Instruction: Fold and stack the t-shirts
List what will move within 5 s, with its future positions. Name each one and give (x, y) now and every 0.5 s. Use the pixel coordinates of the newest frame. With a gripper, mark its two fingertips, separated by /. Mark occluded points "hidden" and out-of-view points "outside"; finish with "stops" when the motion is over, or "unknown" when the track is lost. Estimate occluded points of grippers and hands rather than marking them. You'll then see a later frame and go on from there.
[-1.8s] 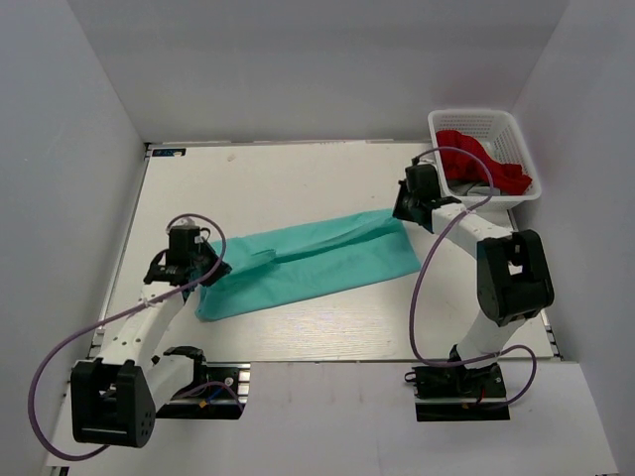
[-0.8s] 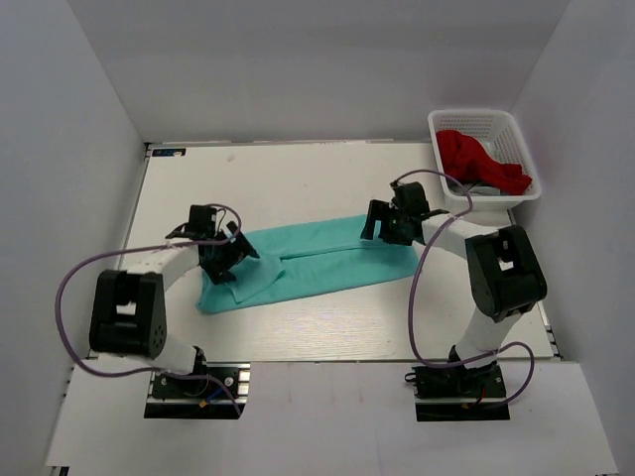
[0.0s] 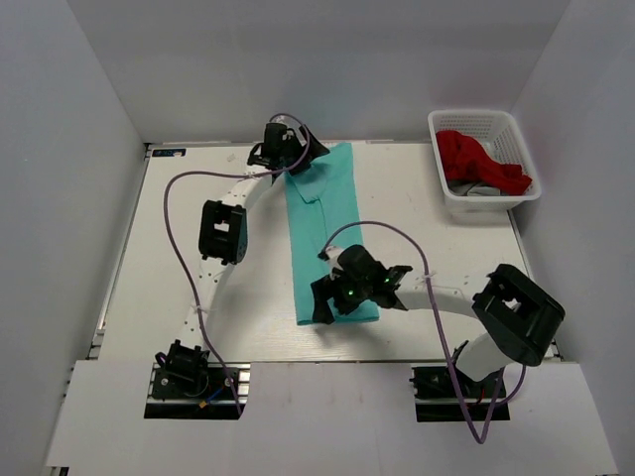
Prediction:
teal t-shirt: (328, 236) (326, 235) (326, 235) (325, 234) (325, 234) (325, 231) (323, 218) (321, 198) (321, 193) stops
robot's left gripper: (309, 165)/(326, 152) (306, 158)/(325, 147) (279, 184)/(306, 179) (282, 327)/(308, 325) (285, 318)/(301, 318) (294, 314)/(294, 314) (302, 273)/(302, 273) (290, 216)/(290, 216) (295, 192)/(295, 192) (271, 187)/(299, 179) (268, 235)/(296, 228)
robot's right gripper: (314, 320)/(334, 307) (314, 327)/(333, 308) (347, 302)/(375, 298) (355, 325)/(381, 325) (355, 321)/(370, 322) (362, 317)/(362, 317) (354, 274)/(354, 274) (350, 214)/(350, 214) (347, 190)/(347, 190) (336, 186)/(359, 190) (342, 224)/(364, 230)

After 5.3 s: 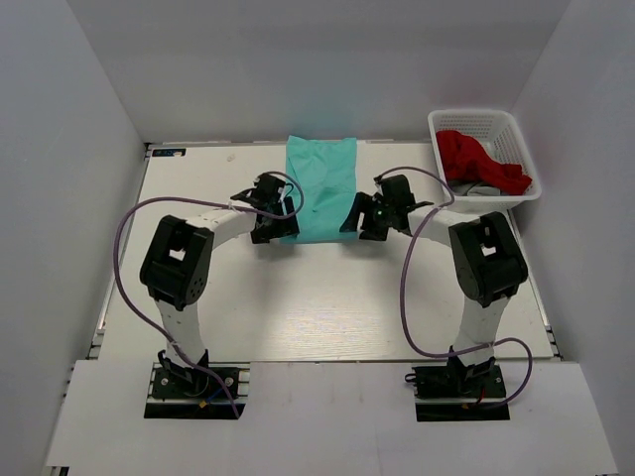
teal t-shirt: (320, 191) (317, 202) (316, 231) (321, 252) (321, 247) (320, 228) (320, 202) (320, 203) (316, 206) (302, 208) (247, 207)
robot's left gripper: (270, 240)/(295, 234) (289, 232)/(289, 232) (290, 275)/(290, 275) (297, 281)/(297, 281) (295, 249)/(295, 249) (290, 211)/(290, 211) (282, 177)/(303, 163) (302, 200)/(322, 189) (294, 211)/(315, 200) (277, 215)/(301, 205) (220, 214)/(246, 205)
robot's right gripper: (341, 229)/(360, 236) (349, 237)/(349, 237) (360, 268)/(360, 268) (362, 274)/(362, 274) (352, 246)/(352, 246) (351, 216)/(351, 216) (353, 172)/(369, 181) (327, 195)/(345, 200) (330, 213)/(345, 222) (324, 221)/(341, 226) (339, 207)/(357, 206)

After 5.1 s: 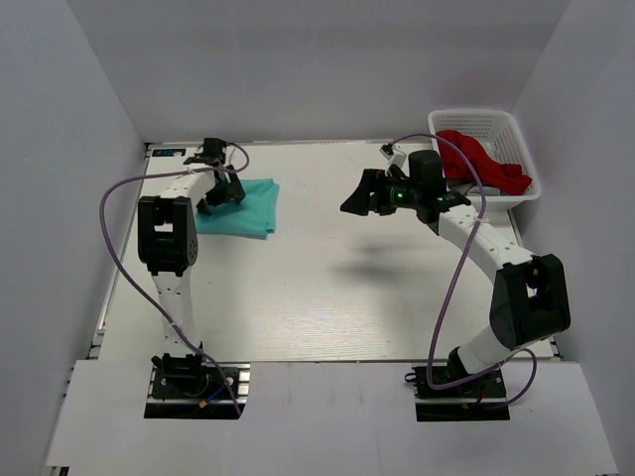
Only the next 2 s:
teal t-shirt: (236, 207) (197, 182) (187, 174) (183, 174) (177, 174)
robot's left gripper: (209, 213)/(235, 203) (159, 187)/(186, 182) (153, 172)/(181, 170) (145, 141)/(175, 138) (253, 222)/(279, 217)
robot's right gripper: (341, 207)/(360, 206) (355, 217)/(377, 218) (360, 215)/(383, 217) (360, 224)/(382, 225) (372, 262)/(393, 265)

